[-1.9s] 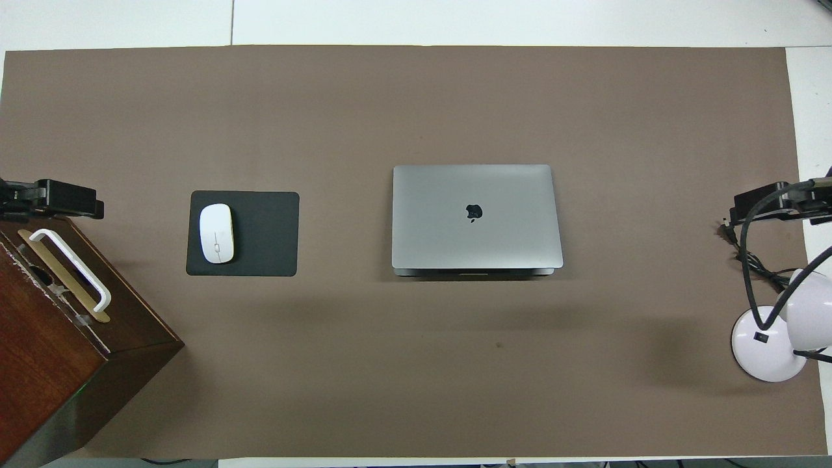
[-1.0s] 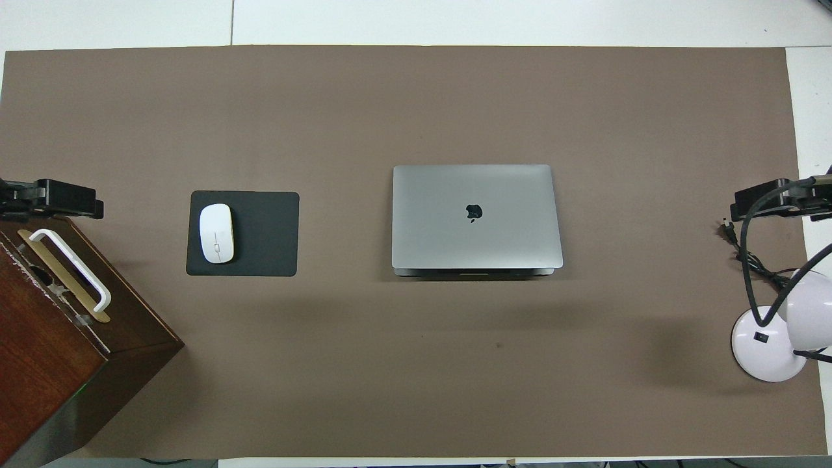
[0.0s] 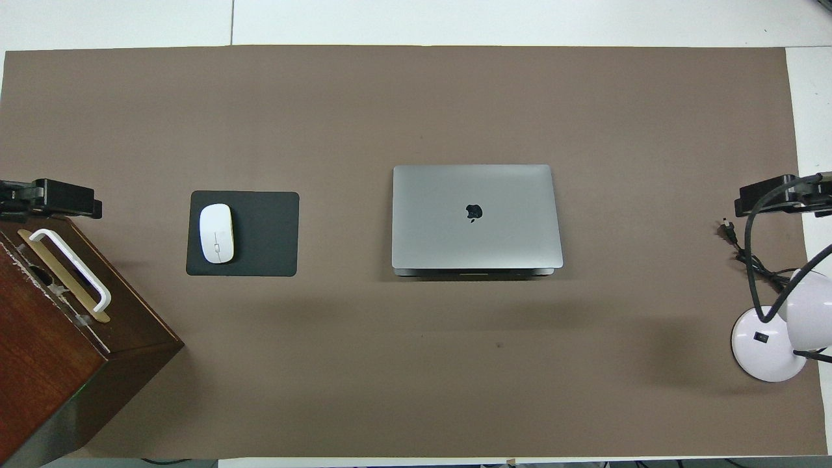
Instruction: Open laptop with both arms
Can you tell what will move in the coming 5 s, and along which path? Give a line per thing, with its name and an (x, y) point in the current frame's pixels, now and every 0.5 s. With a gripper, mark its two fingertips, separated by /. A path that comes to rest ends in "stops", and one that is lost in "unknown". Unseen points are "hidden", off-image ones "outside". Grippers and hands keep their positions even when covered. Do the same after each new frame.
robot's left gripper: (91, 205)/(18, 210) (88, 206)/(23, 211) (59, 210)/(46, 212) (59, 209)/(59, 209) (90, 194)/(90, 194) (166, 201)/(166, 201) (245, 238)/(244, 237) (307, 268)/(306, 268) (357, 280)/(357, 280) (371, 279)/(370, 279) (380, 268)/(380, 268)
robot's right gripper: (816, 209)/(742, 208) (819, 207)/(745, 206) (826, 206)/(752, 203) (824, 207)/(751, 203) (775, 228)/(726, 208) (717, 253)/(685, 222) (641, 283)/(618, 251) (586, 289)/(571, 254) (523, 298)/(510, 263) (516, 305)/(502, 270) (514, 306)/(500, 272)

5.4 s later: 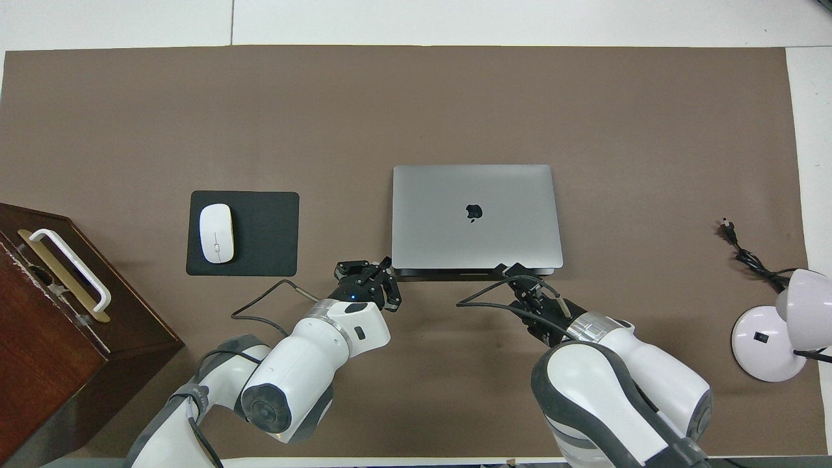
silver laptop: (476, 220) (476, 220) (476, 220) (476, 220) (477, 220) (477, 220) (478, 220) (478, 219) (478, 207) (478, 196) (478, 187)
robot's right gripper: (511, 303)/(497, 269) (506, 296)/(492, 262) (498, 283)/(484, 249) (496, 271)/(483, 237) (490, 260)/(478, 225) (488, 249)/(477, 214) (489, 219)/(480, 181) (491, 187)/(485, 147) (485, 160)/(480, 118) (500, 127)/(497, 82) (510, 110)/(506, 65)

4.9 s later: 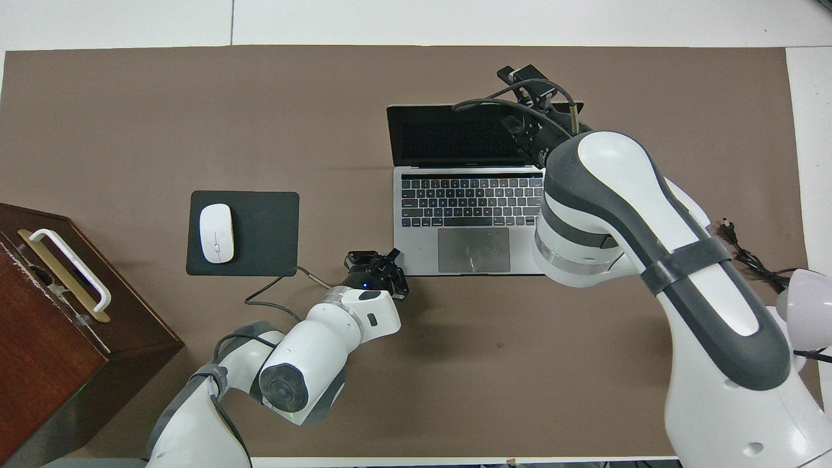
robot's left gripper: (393, 251)/(393, 251) (393, 251)/(393, 251) (394, 248)/(393, 248) (392, 242)/(392, 242) (377, 234)/(377, 234) (359, 230)/(358, 230) (324, 214)/(324, 214) (273, 206)/(273, 206) (203, 206)/(203, 206) (155, 212)/(113, 200) (125, 204)/(60, 205)
robot's right gripper: (508, 115)/(504, 71) (504, 104)/(500, 60) (466, 101)/(465, 48) (528, 25)/outside outside (675, 11)/outside (811, 86)/(746, 85) outside/(791, 164) (817, 211)/(747, 227) (816, 191)/(745, 215) (796, 192)/(726, 204)

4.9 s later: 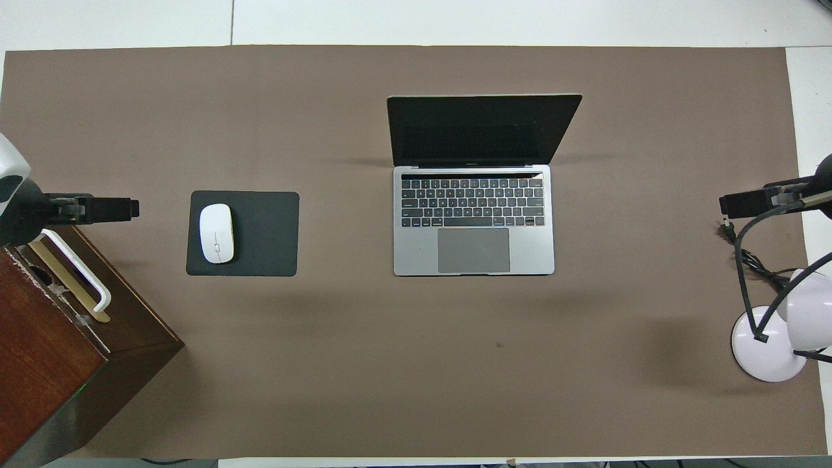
robot's left gripper: (129, 204)/(65, 203) (83, 199)/(14, 206) (79, 190)/(9, 199) (82, 192)/(12, 202) (83, 200)/(13, 209) (80, 201)/(10, 211) (77, 204)/(6, 213) stops
robot's right gripper: (797, 192)/(727, 205) (796, 190)/(726, 203) (799, 189)/(729, 204) (821, 170)/(747, 192) (826, 167)/(753, 193) (829, 173)/(752, 187) (827, 179)/(749, 181) (827, 179)/(748, 181) (827, 180)/(748, 181) outside/(755, 180) outside/(757, 179)

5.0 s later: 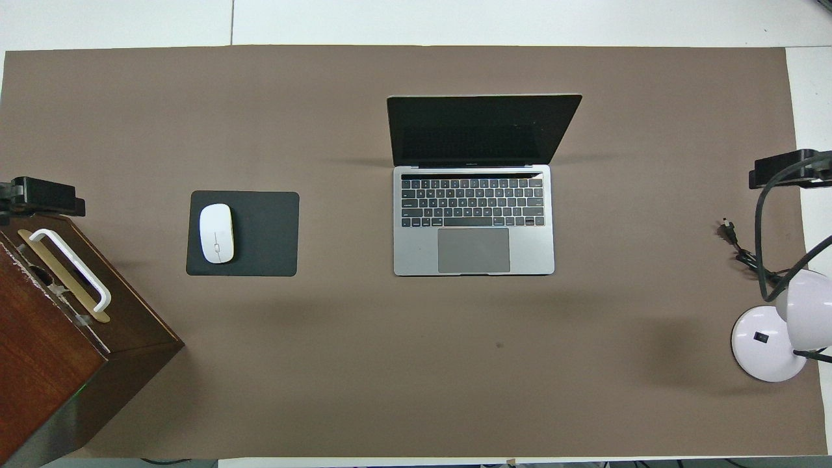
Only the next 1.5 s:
robot's right gripper: outside/(757, 179) (831, 181)/(754, 180) (828, 182)/(751, 180) (815, 193)/(739, 193)

